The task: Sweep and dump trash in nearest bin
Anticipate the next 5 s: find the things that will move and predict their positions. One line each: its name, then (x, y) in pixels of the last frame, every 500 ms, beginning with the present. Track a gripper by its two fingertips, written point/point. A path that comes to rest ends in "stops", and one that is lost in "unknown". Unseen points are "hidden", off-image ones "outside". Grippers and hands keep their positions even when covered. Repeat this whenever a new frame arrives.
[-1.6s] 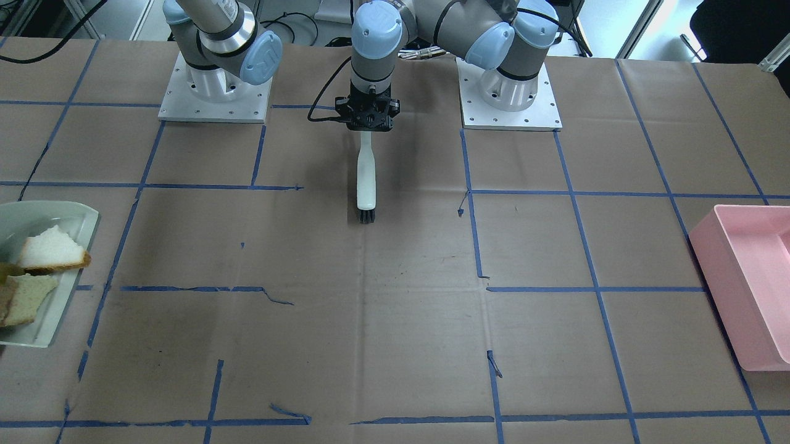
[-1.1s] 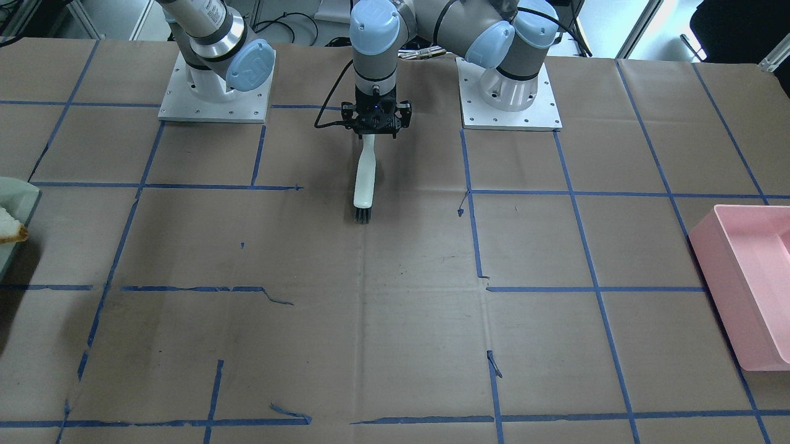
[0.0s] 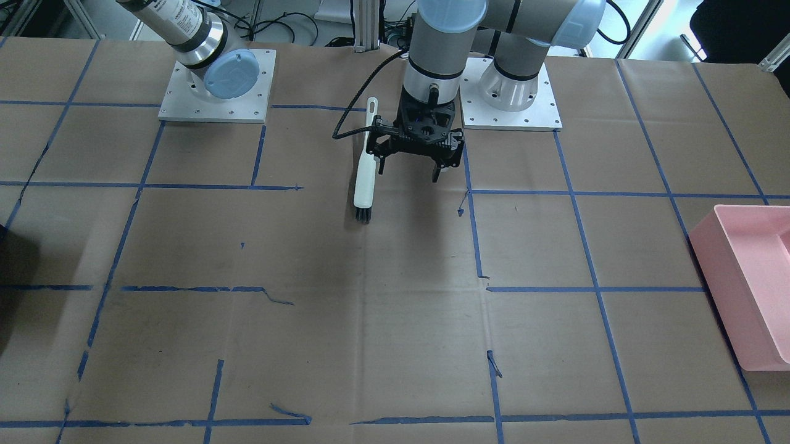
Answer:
robot's left gripper: (433, 179)/(384, 171) (478, 172)/(427, 165) (515, 154)/(464, 149) (531, 114)/(479, 110) (527, 112)/(476, 107) (514, 119)/(464, 106) (520, 115)/(468, 102) (523, 112)/(470, 102) (523, 107)/(471, 101) (518, 106)/(466, 101) (516, 112)/(464, 106)

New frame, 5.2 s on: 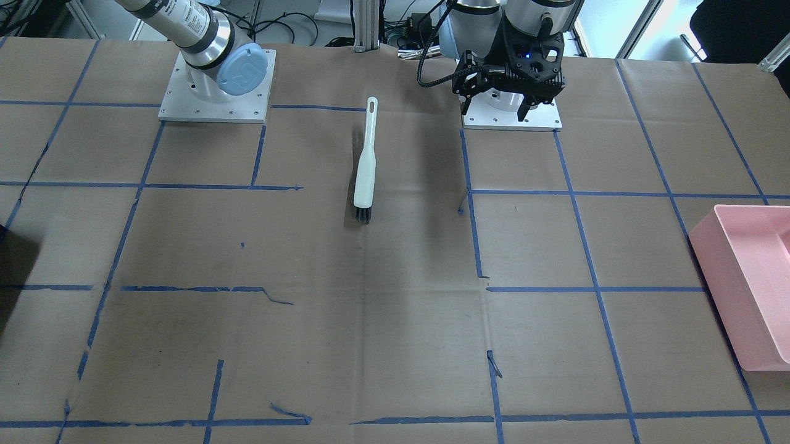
pale green dustpan: hidden hidden hidden hidden hidden (2, 207) (38, 234) (85, 267) (143, 298) (226, 317) (298, 331)
robot's right gripper: outside outside outside outside outside outside outside (12, 206)/outside (128, 215)/(106, 223) (218, 232)/(197, 238) (296, 248)/(276, 252)

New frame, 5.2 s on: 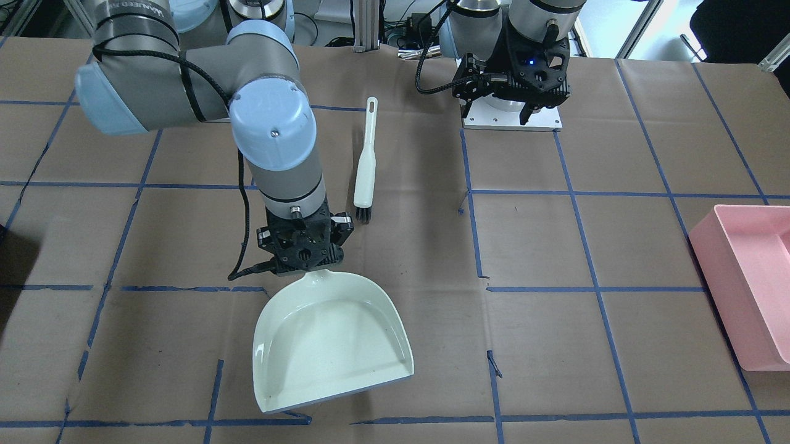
pale green dustpan: (331, 337) (344, 341) (354, 346) (360, 352) stops
robot's right gripper: (321, 254)/(302, 257) (352, 264)/(335, 267) (358, 273)/(342, 274) (369, 284)/(353, 285) (367, 287)/(351, 288) (367, 289)/(344, 290) (376, 289)/(327, 290) (350, 267)/(298, 272) (297, 227)/(241, 237) (238, 185)/(178, 192) (219, 150)/(155, 154)

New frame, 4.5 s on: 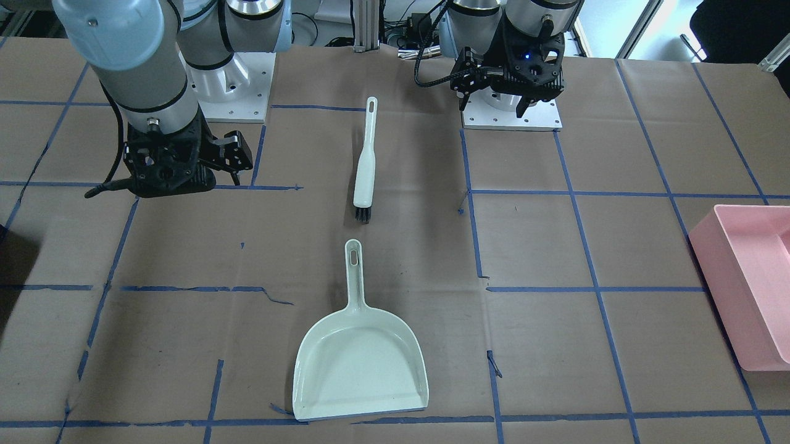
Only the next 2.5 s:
robot's right gripper: (237, 183)/(176, 190) (218, 148)/(154, 152) (218, 136)/(155, 136) (226, 139)/(165, 139) stops

